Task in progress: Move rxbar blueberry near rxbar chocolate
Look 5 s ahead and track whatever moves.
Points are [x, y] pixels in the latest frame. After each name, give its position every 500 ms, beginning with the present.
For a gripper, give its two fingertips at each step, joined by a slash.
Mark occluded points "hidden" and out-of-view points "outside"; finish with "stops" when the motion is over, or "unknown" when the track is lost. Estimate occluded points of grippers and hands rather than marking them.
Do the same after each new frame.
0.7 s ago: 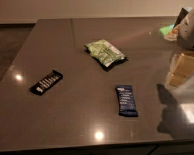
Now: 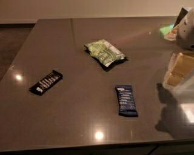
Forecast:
robot gripper: [166, 87]/[166, 38] [154, 90]/[163, 47] [142, 93]/[160, 56] [130, 95]/[157, 63] [122, 96]/[152, 67] [115, 98]/[148, 72] [113, 102]/[145, 76] [113, 105]/[143, 80] [113, 107]/[141, 85] [115, 108]/[138, 88] [117, 104]/[133, 91]

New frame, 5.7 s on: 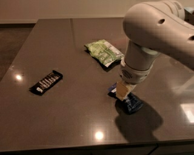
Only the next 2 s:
blue rxbar blueberry bar: [126, 98] [113, 92] [100, 87] [79, 82] [62, 80]
robot gripper: [121, 99]/[126, 94] [111, 88]/[115, 84] [99, 82]/[102, 78] [78, 78]/[82, 74] [61, 74]/[65, 71]

